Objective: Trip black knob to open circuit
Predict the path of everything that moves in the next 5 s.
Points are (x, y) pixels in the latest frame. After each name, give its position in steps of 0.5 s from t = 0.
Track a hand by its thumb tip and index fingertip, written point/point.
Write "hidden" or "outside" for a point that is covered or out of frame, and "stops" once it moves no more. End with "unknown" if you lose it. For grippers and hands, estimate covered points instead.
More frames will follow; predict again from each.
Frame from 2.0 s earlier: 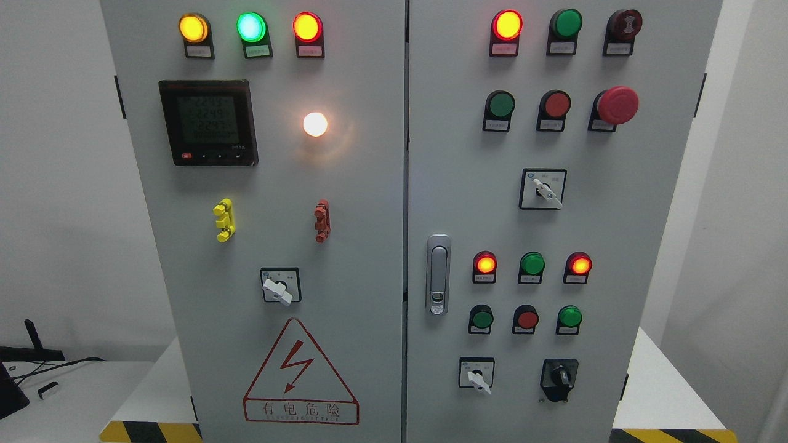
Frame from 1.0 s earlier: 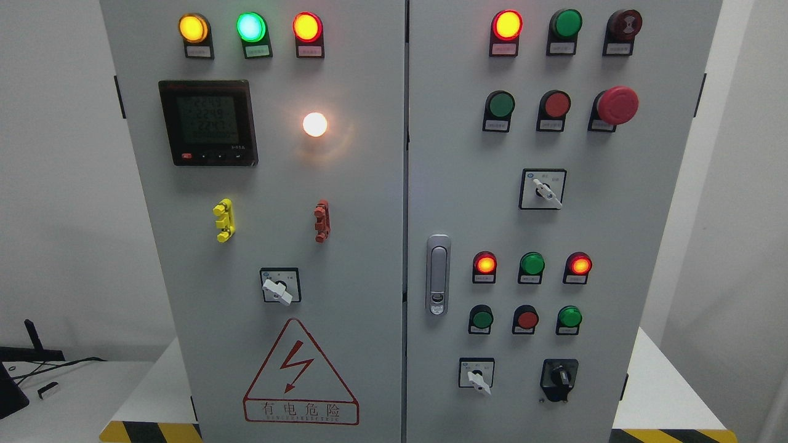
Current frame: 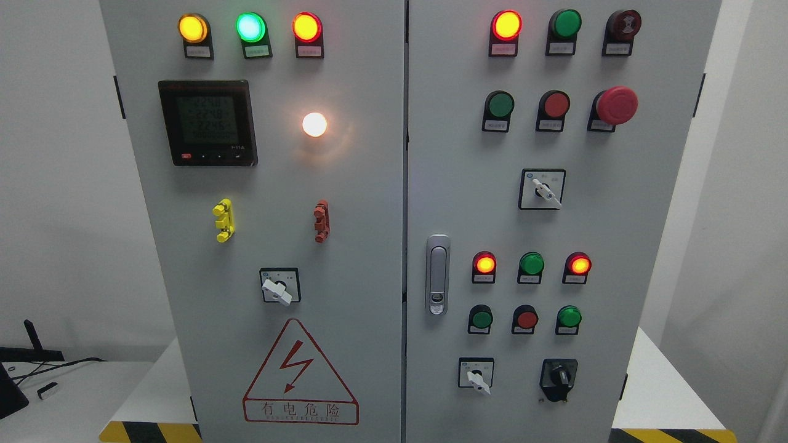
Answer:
right robot hand: outside outside outside outside (639, 418)/(645, 411) (615, 409)/(623, 401) (598, 407)/(608, 397) (584, 406)/(593, 396) (569, 405)/(578, 394) (561, 402)/(570, 391) (558, 398)/(567, 388)

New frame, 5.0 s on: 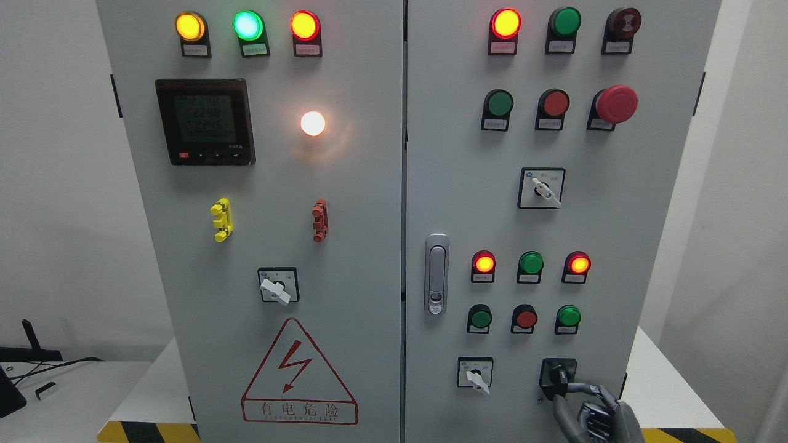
right robot hand: (558, 397)/(566, 388) (557, 400)/(565, 390) (553, 401)/(563, 390) (546, 402)/(556, 391) (539, 402)/(549, 392) (533, 399)/(544, 393) (530, 397)/(541, 393) (530, 397)/(541, 393) (530, 397)/(541, 393) (534, 400)/(544, 395) (546, 405)/(556, 396)

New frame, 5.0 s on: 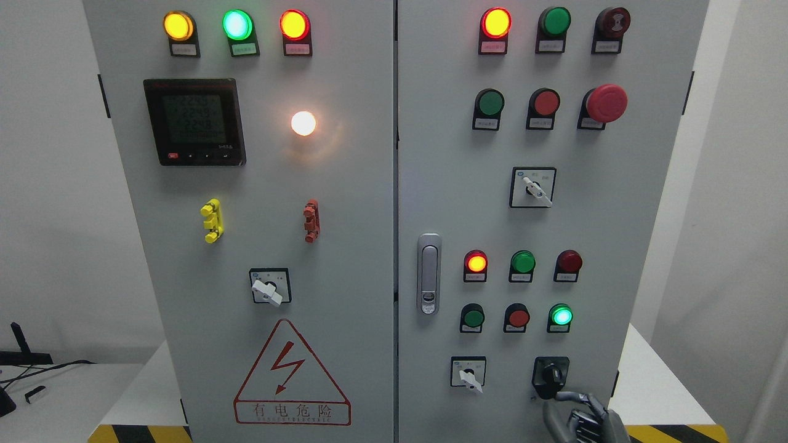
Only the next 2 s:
right robot hand: (547, 405)/(557, 396) (555, 404)/(563, 397) (570, 430)/(578, 423) outside outside

